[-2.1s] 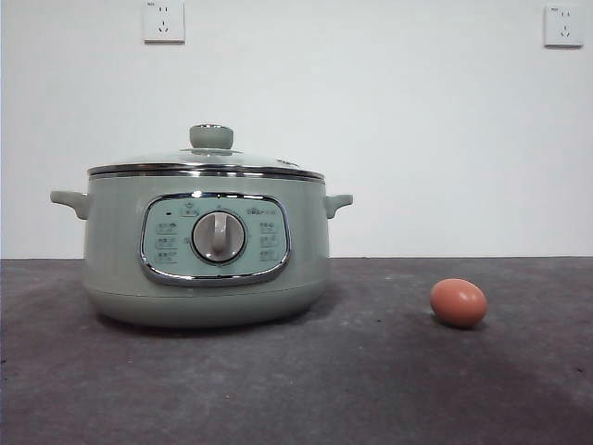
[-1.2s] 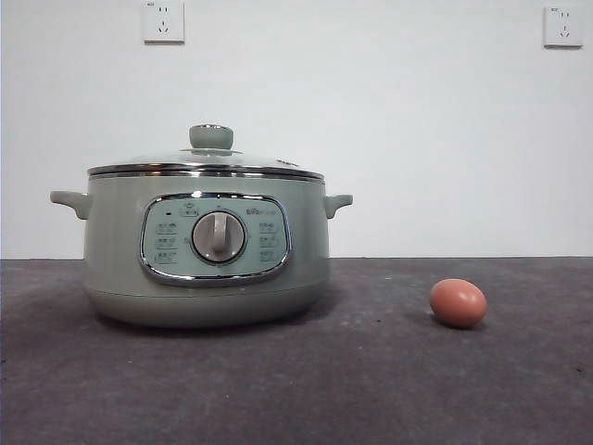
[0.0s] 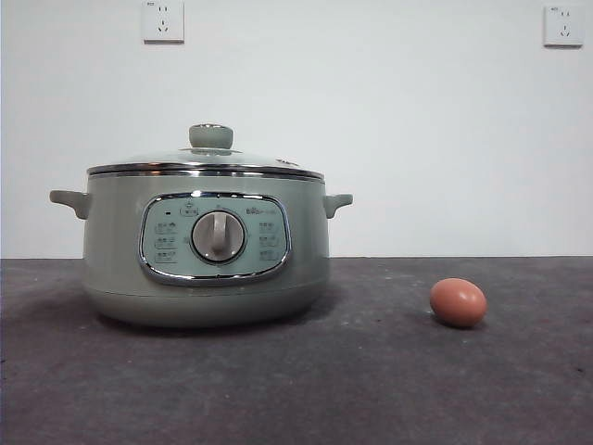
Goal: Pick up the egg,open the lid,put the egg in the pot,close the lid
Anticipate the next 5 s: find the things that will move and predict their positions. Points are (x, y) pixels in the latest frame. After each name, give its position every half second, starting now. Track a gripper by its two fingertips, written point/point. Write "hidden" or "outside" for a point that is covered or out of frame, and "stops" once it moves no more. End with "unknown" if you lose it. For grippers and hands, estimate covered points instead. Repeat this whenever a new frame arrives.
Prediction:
glass pot lid with green knob: (206, 157) (206, 157) (206, 157) (206, 157) (206, 157) (207, 156) (196, 96) hidden hidden hidden hidden
brown egg: (458, 302) (458, 302) (458, 302) (458, 302) (458, 302) (458, 302) (458, 302) (458, 302) (458, 302) (459, 302) (427, 209)
left gripper: outside (164, 98)/(222, 78) (184, 146)/(240, 134) (192, 143)/(235, 134) (196, 141)/(232, 135) (197, 140)/(230, 136) (184, 69)/(219, 65) outside outside outside outside
right gripper: outside outside outside outside outside outside (491, 0)/(568, 13) (455, 120)/(535, 140) (428, 249)/(505, 261) (428, 306)/(490, 304) (404, 212)/(449, 209)

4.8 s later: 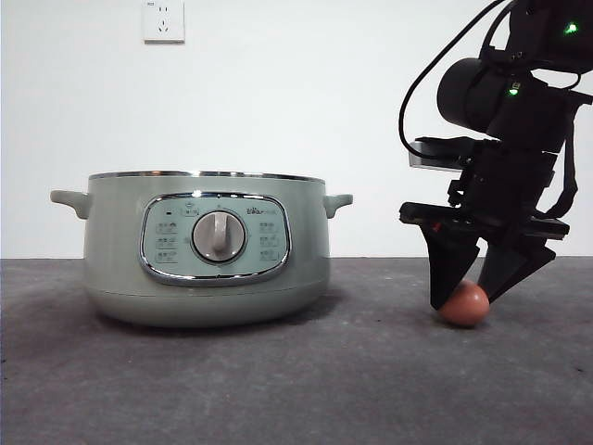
glass pot lid with green knob: hidden hidden hidden hidden hidden hidden (85, 7) (168, 76) (208, 138) (208, 158) (208, 158)
brown egg: (461, 302) (382, 98) (221, 134) hidden hidden hidden hidden hidden hidden hidden hidden
left gripper: outside outside outside outside outside outside outside (172, 57)/(213, 55) (196, 115)/(230, 110) (196, 142)/(231, 138) (191, 142)/(234, 134)
right gripper: (436, 308)/(485, 302) (362, 99)/(403, 100) (199, 137)/(238, 144) (201, 234)/(242, 236) (197, 215)/(256, 219) (238, 48)/(300, 55) outside outside outside outside outside

